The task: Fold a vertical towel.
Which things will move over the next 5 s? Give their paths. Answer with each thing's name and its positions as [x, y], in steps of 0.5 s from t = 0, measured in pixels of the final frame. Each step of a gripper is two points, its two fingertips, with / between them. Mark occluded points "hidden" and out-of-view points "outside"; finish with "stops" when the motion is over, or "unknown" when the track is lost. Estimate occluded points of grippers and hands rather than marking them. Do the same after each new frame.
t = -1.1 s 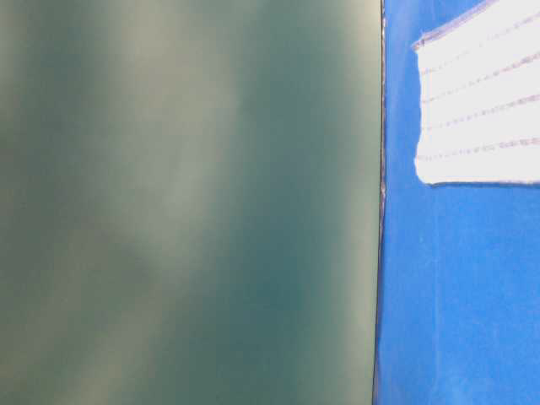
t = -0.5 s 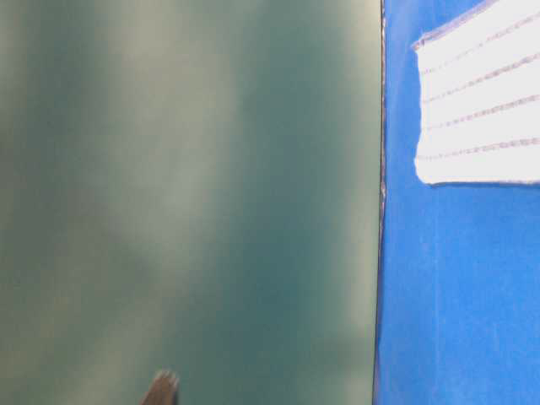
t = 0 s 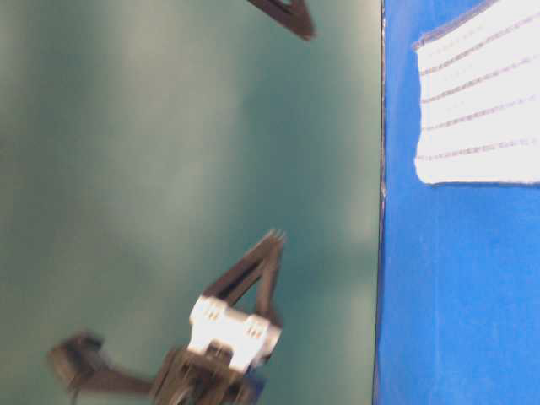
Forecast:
white striped towel: [483, 105] [483, 103] [483, 102] [483, 100] [464, 100] [444, 98] [439, 91] [466, 90] [494, 89] [510, 89] [510, 89]
left gripper: [273, 231]/[283, 235] [324, 210]/[332, 214] [374, 188]/[381, 192] [424, 166]/[430, 171] [393, 179]/[399, 183] [336, 172]/[343, 176] [365, 174]/[373, 178] [431, 170]/[437, 175] [499, 165]/[501, 171] [538, 167]/[538, 176] [463, 211]/[476, 237]
right gripper: [307, 39]/[314, 35] [347, 43]/[353, 39] [387, 47]/[393, 43] [427, 51]/[432, 47] [380, 58]/[386, 54] [337, 59]/[342, 55] [332, 30]/[338, 25] outside outside outside outside

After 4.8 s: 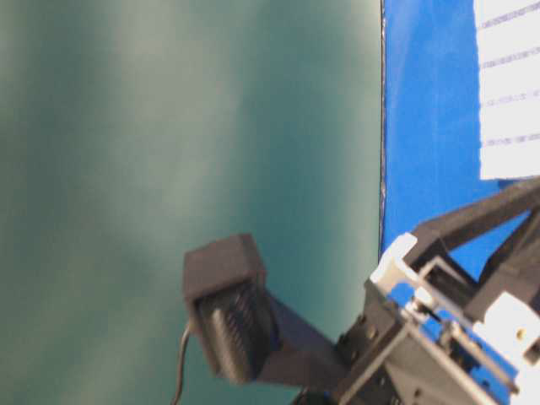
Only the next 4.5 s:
left gripper: [538, 173]/[538, 188] [340, 272]/[374, 316] outside outside outside outside outside outside outside outside

